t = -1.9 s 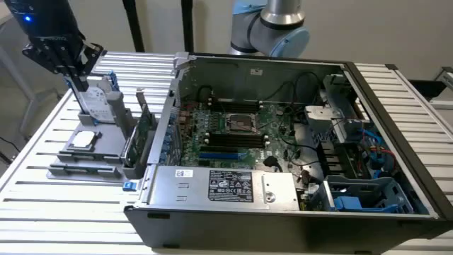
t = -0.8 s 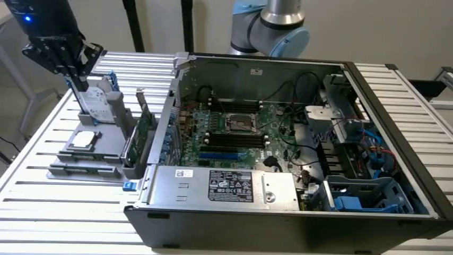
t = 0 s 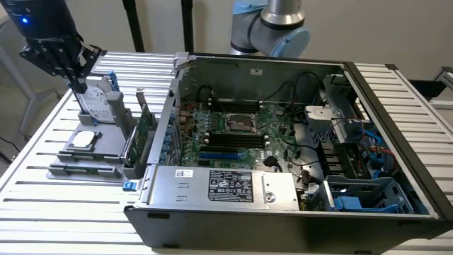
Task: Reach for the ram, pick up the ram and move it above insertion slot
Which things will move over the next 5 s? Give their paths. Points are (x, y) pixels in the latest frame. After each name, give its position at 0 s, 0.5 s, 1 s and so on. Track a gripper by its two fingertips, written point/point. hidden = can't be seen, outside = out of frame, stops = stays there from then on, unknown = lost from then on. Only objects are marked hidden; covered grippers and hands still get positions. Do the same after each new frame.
gripper: (83, 91)/(82, 91) (77, 98)/(77, 98) (73, 105)/(72, 105) (69, 111)/(68, 111) (65, 117)/(65, 117) (64, 118)/(64, 118) stops

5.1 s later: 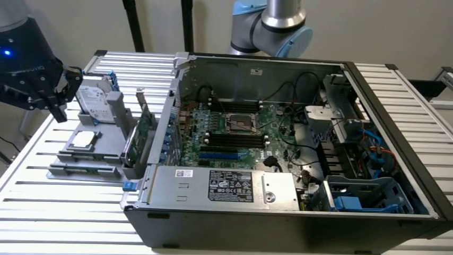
gripper: (63, 120)/(62, 120) (63, 121)/(63, 121) (63, 121)/(63, 122) (63, 122)/(63, 122) (63, 123)/(63, 123) (64, 124)/(63, 124) (64, 125)/(64, 126) (65, 127)/(65, 127) stops

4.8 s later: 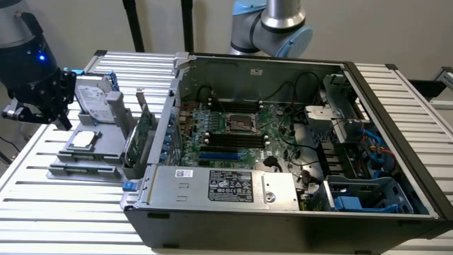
gripper: (66, 129)/(65, 129) (66, 130)/(66, 130) (67, 130)/(67, 130) (68, 128)/(66, 132) (70, 127)/(65, 136) (72, 131)/(67, 139) (73, 135)/(68, 143) (75, 139)/(70, 147) (76, 142)/(71, 151) (78, 146)/(73, 154) (79, 150)/(74, 158)

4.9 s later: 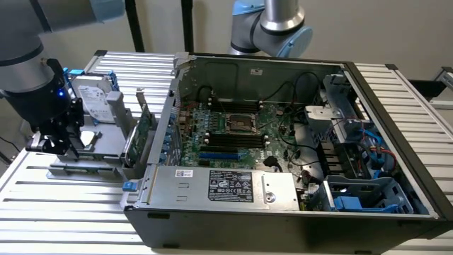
gripper: (79, 149)/(74, 157) (80, 152)/(75, 161) (81, 156)/(76, 164) (82, 159)/(78, 167) (84, 162)/(79, 170) (85, 165)/(81, 173) stops

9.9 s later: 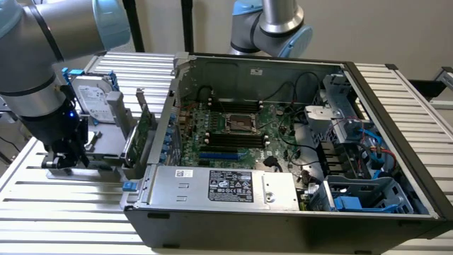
green RAM stick: (79, 165) (75, 160) (73, 153) (74, 146) (74, 138) (75, 130) (75, 123) (86, 117) (96, 112) (107, 106) (120, 105)
gripper: (84, 166)/(83, 168) (80, 161)/(80, 163) (77, 155)/(76, 156) (76, 148)/(75, 150) (77, 141)/(76, 142) (78, 133)/(77, 135) (80, 125)/(79, 126) (86, 116)/(85, 118) (97, 111)/(97, 113) (111, 108)/(111, 109) (125, 105)/(124, 107)

